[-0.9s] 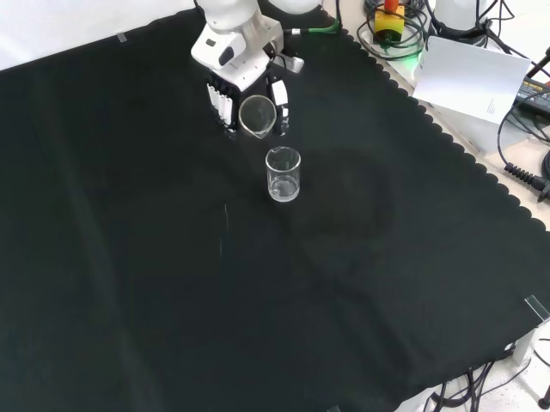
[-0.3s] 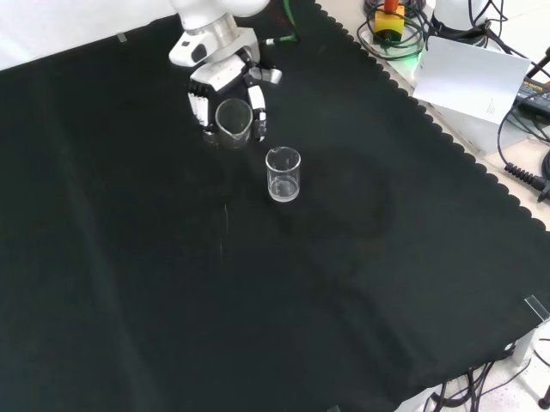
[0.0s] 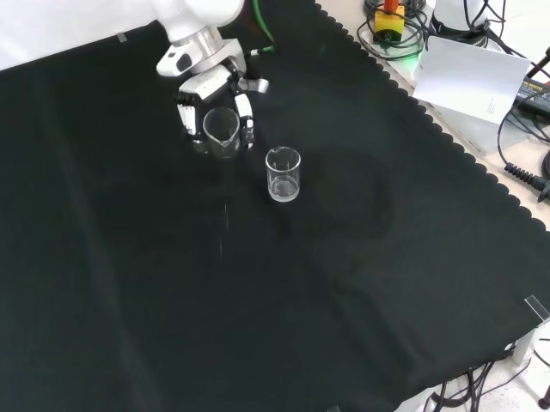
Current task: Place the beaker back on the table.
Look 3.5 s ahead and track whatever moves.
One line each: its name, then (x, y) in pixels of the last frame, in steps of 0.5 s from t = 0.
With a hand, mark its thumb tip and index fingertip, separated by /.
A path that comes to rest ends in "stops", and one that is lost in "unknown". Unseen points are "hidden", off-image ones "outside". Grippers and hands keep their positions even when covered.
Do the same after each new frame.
clear glass beaker: (223, 133) (213, 151) (215, 161) (213, 167) (211, 167) (206, 170) stops
white five-fingered robot hand: (249, 147)/(203, 153) (241, 161)/(195, 170) (242, 171)/(196, 179) (240, 177)/(194, 185) (237, 178)/(192, 186) (231, 179)/(182, 188) (229, 176)/(175, 185) (228, 162)/(167, 168)

